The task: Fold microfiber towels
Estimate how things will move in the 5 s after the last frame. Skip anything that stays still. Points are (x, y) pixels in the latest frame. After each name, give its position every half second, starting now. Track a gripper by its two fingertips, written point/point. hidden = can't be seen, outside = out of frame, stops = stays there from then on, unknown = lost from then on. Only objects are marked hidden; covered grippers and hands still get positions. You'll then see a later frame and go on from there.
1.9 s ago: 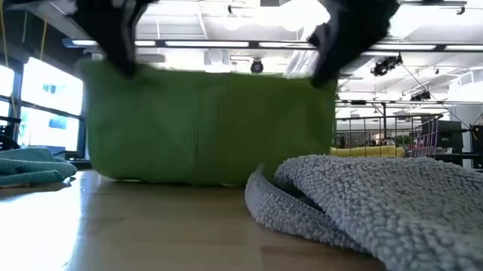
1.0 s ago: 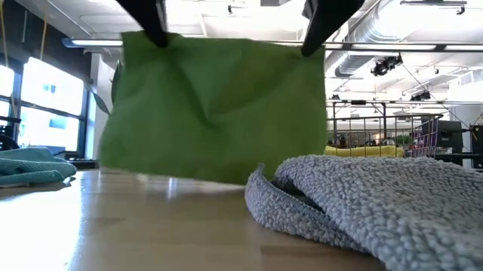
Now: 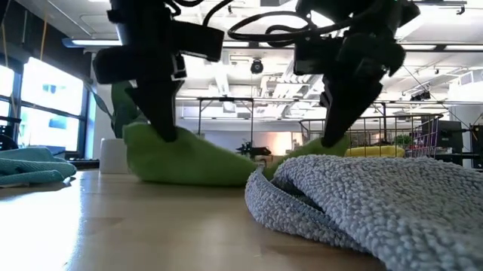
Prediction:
green microfiber towel: (232, 162) (229, 171) (225, 181) (225, 181) (227, 181) (228, 182) (230, 182) (231, 183) (274, 175) (302, 166) (288, 161)
robot's left gripper: (171, 138)/(171, 138) (152, 157)/(148, 160) (162, 148)/(156, 155) (152, 167)/(150, 170) (151, 187)/(149, 189) (147, 191)/(146, 192) (151, 190)/(150, 190) (156, 186)/(155, 185) (167, 167)/(166, 165) (153, 174)/(150, 171) (117, 176)/(107, 172)
robot's right gripper: (326, 146)/(326, 146) (367, 153)/(359, 158) (372, 147)/(371, 147) (348, 159)/(351, 161) (335, 175)/(346, 186) (341, 171)/(352, 181) (321, 170)/(333, 182) (327, 178)/(329, 181) (342, 178)/(342, 179) (337, 124)/(337, 124) (270, 132)/(270, 132)

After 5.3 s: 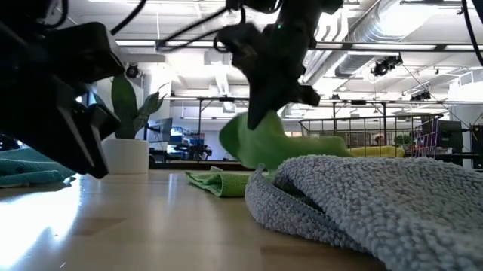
green microfiber towel: (275, 159) (260, 170) (257, 176) stops
robot's left gripper: (102, 174)/(89, 171) (80, 170)/(62, 168) (78, 168)/(60, 166) (122, 149)/(114, 148) (141, 148)/(137, 146) (147, 142)/(144, 140) stops
robot's right gripper: (252, 129)/(252, 129) (230, 151)/(230, 151) (217, 133)/(234, 146) (288, 151)/(296, 149) (268, 155)/(276, 154) (268, 175)/(277, 171) (227, 155)/(239, 162) (236, 144)/(245, 149) (249, 138)/(256, 135) (265, 170)/(271, 168) (231, 127)/(234, 143)

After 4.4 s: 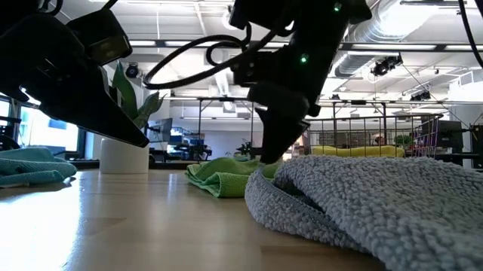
green microfiber towel: (255, 178) (254, 176) (253, 175) (253, 175) (256, 174) (268, 174) (267, 173) (266, 172) (258, 174) (249, 176) (240, 177)
robot's left gripper: (146, 143)/(143, 141) (146, 143)/(143, 141) (153, 137)/(151, 135) (164, 126)/(167, 122) (178, 172)/(184, 168) (224, 180)/(230, 179) (251, 147)/(256, 149) (239, 116)/(242, 110) (204, 109)/(205, 101) (194, 119)/(200, 118) (201, 188)/(207, 189)
robot's right gripper: (264, 166)/(270, 162) (228, 121)/(230, 139) (229, 147)/(236, 150) (253, 127)/(256, 134) (292, 131)/(291, 128) (281, 161)/(281, 158) (297, 171)/(291, 167) (300, 180)/(292, 178) (245, 172)/(252, 177) (242, 153)/(247, 157) (295, 169)/(297, 168)

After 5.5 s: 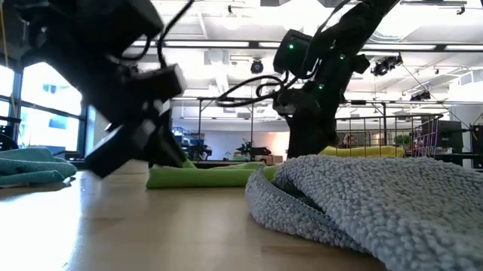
green microfiber towel: (229, 175) (229, 175) (227, 175) (224, 176) (221, 176) (219, 177) (217, 176) (216, 175) (220, 169) (251, 146) (281, 114)
robot's left gripper: (183, 162)/(181, 170) (180, 144)/(179, 149) (154, 181)/(156, 185) (173, 139)/(173, 141) (179, 164)/(183, 168) (176, 180)/(179, 185) (175, 182)/(178, 186) (178, 179)/(182, 184) (184, 142)/(187, 143) (175, 43)/(175, 34) (176, 28)/(177, 22)
robot's right gripper: (289, 165)/(295, 169) (311, 171)/(315, 173) (314, 146)/(318, 147) (281, 126)/(288, 131) (276, 123)/(287, 133) (262, 161)/(279, 172) (244, 164)/(260, 180) (243, 172)/(252, 183) (247, 178)/(247, 178) (258, 129)/(258, 129) (292, 87)/(292, 87)

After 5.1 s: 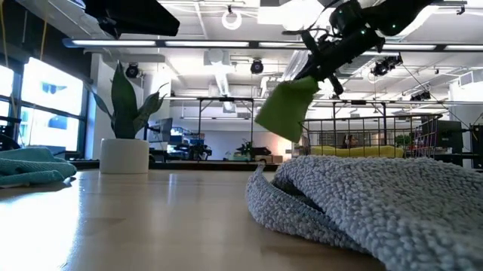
green microfiber towel: (288, 108) (321, 113) (352, 119) (365, 134) (370, 150) stops
gray microfiber towel: (379, 207) (379, 207) (379, 207) (379, 207) (379, 207) (379, 207) (379, 207) (379, 207) (375, 207) (358, 209) (355, 205)
robot's left gripper: (178, 30)/(180, 25) (180, 37)/(181, 33) (181, 39)/(183, 36) (181, 39)/(183, 36) (181, 39)/(183, 36) (171, 58)/(172, 55) (168, 63)/(169, 58) (154, 67)/(152, 59) (137, 68)/(132, 60) (139, 76)/(135, 69) (136, 75)/(131, 67)
robot's right gripper: (293, 83)/(293, 83) (338, 119)/(338, 119) (374, 119)/(374, 119) (377, 119)/(377, 119) (368, 105)/(378, 104) (326, 62)/(332, 73) (327, 6)/(327, 27) outside outside (305, 154)/(297, 146) outside/(330, 54)

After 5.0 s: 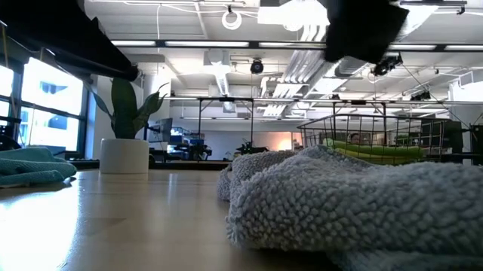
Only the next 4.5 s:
gray microfiber towel: (355, 205) (355, 205) (309, 185) (269, 178) (256, 175) (246, 174) (242, 174) stops
robot's left gripper: (136, 75)/(131, 67) (136, 86)/(130, 79) (144, 66)/(137, 58) (143, 68)/(136, 61) (143, 68)/(136, 60) (144, 68)/(137, 60) (148, 68)/(141, 61) (163, 66)/(163, 59) (186, 136)/(191, 135) (200, 156)/(207, 155)
robot's right gripper: outside/(330, 54) (405, 169)/(358, 166) (278, 198)/(271, 188) (243, 182)/(249, 177) (232, 175)/(243, 174) (231, 174)/(243, 173) (226, 171)/(238, 171) (226, 135)/(236, 137) (297, 134)/(301, 124) (338, 155)/(343, 150)

